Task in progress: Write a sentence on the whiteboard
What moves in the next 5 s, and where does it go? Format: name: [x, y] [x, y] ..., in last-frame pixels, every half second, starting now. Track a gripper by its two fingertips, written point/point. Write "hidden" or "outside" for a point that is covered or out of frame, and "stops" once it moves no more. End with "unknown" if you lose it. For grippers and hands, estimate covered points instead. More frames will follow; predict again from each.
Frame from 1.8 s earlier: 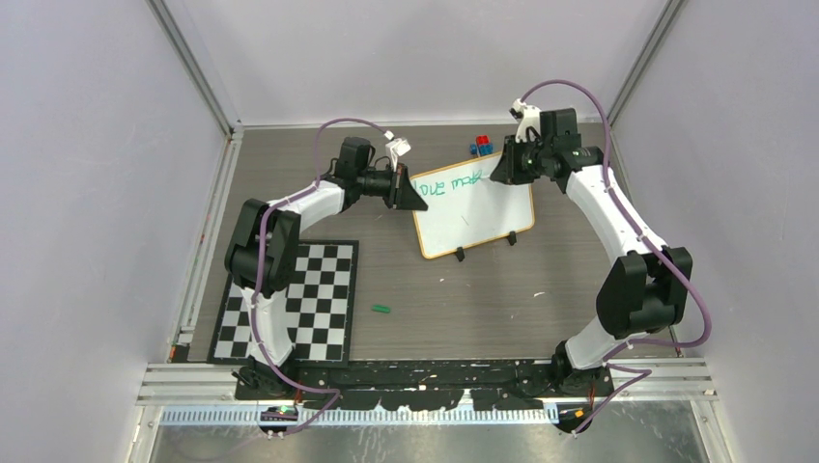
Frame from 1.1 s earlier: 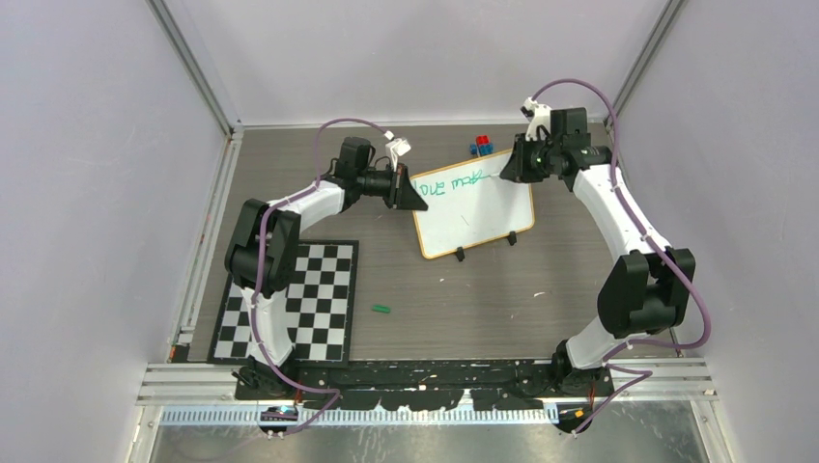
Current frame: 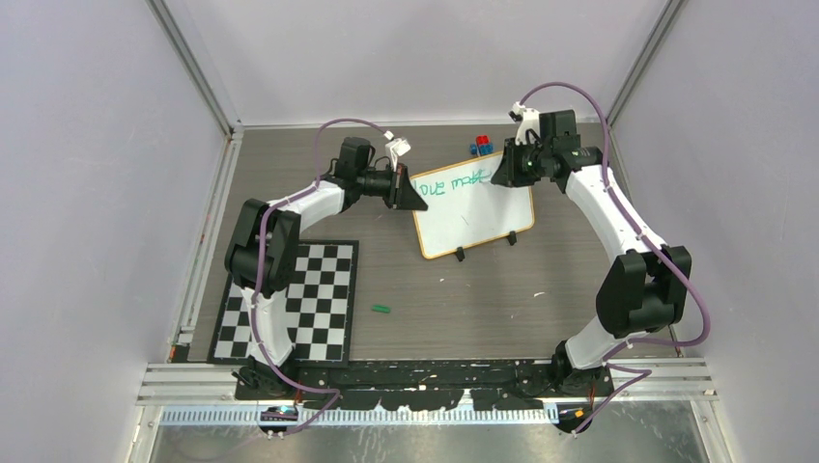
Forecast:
green marker pen: [498, 182] [508, 178] [514, 170] [511, 169] [513, 176] [511, 183] [490, 193] [469, 203] [450, 212] [446, 210] [442, 207]
robot's right gripper: [496, 181]/[499, 180] [506, 178]/[509, 177] [512, 170]/[515, 170] [507, 168]/[510, 168] [510, 172]/[513, 172] [510, 183]/[513, 183] [500, 178]/[503, 177] [461, 192]/[463, 191] [448, 212]/[451, 211] [442, 206]/[444, 205] [439, 209]/[442, 208]

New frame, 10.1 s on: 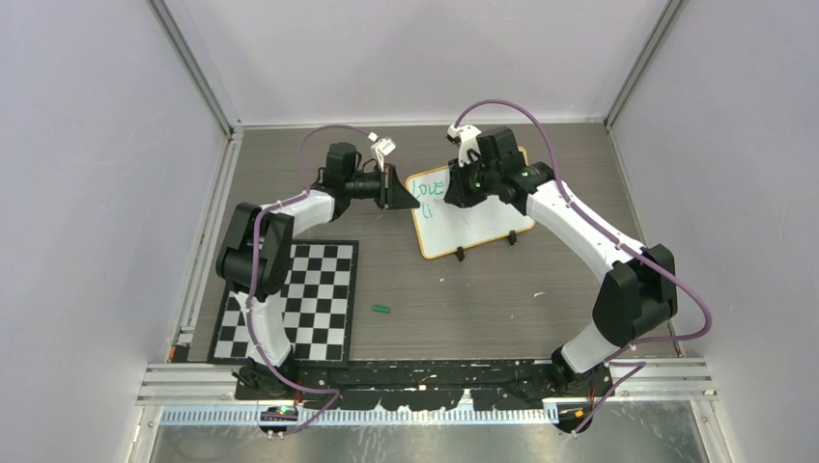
robot's right gripper: [447, 199]/[450, 198] [448, 199]/[451, 198] [448, 207]/[451, 206] [447, 220]/[450, 218] [445, 214]/[448, 213] [448, 209]/[451, 208] stops

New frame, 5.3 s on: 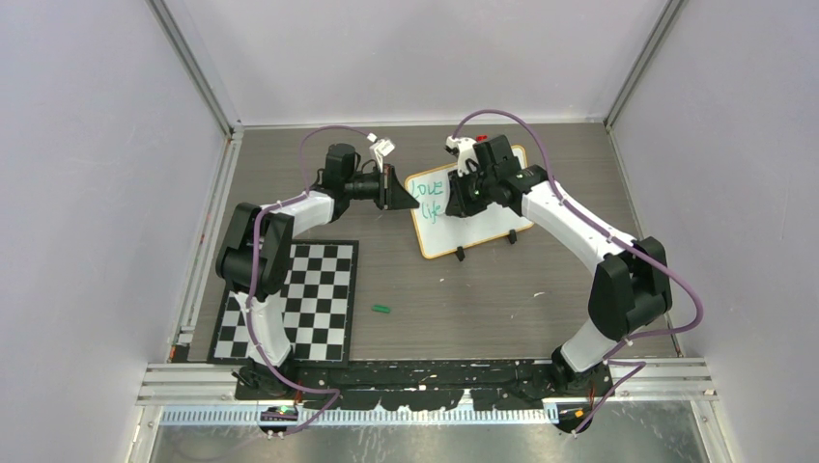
green marker pen: [452, 212] [458, 212] [460, 210] [470, 208] [470, 205] [471, 205] [473, 206] stops
robot's right gripper: [450, 211]/[453, 210] [456, 211]/[459, 210] [457, 209]/[460, 207] [468, 206]/[470, 205] [468, 202]/[470, 202] [468, 206]/[471, 205] stops

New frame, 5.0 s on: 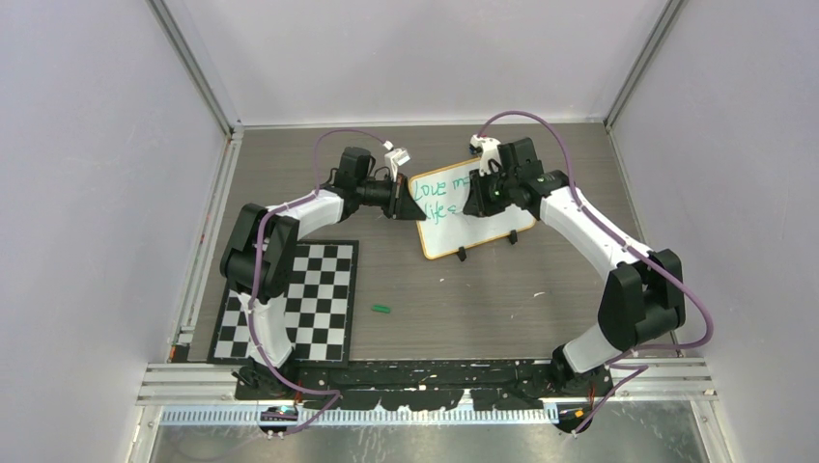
green marker pen: [468, 211] [473, 205] [475, 205] [475, 206] [476, 208] [478, 208] [479, 201] [481, 212] [483, 200] [483, 204] [490, 205]
robot's right gripper: [466, 211]/[468, 210] [469, 205]/[472, 204] [473, 205]/[475, 204] [473, 205]/[475, 204] [474, 207]/[477, 206] [477, 207]/[479, 206] [477, 199]/[479, 198] [479, 213]/[482, 212] [480, 198]/[482, 197] [481, 204]/[484, 203] [488, 204]/[490, 203]

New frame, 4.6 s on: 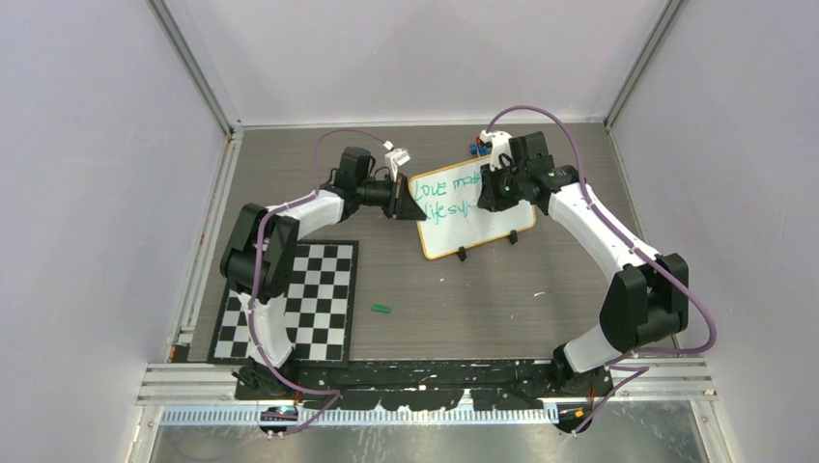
green marker pen: [484, 205] [491, 204] [488, 202] [486, 208] [491, 209] [496, 206] [499, 202] [500, 198] [496, 203] [499, 202] [502, 201]
robot's right gripper: [481, 204]/[484, 203] [490, 203]/[493, 202] [484, 201]/[487, 200] [483, 208]/[486, 207] [491, 209]/[494, 208] [494, 204]/[497, 203] [498, 202]/[501, 202] [497, 196]/[500, 196] [494, 205]/[497, 204] [501, 207]/[504, 206] [502, 202]/[505, 201]

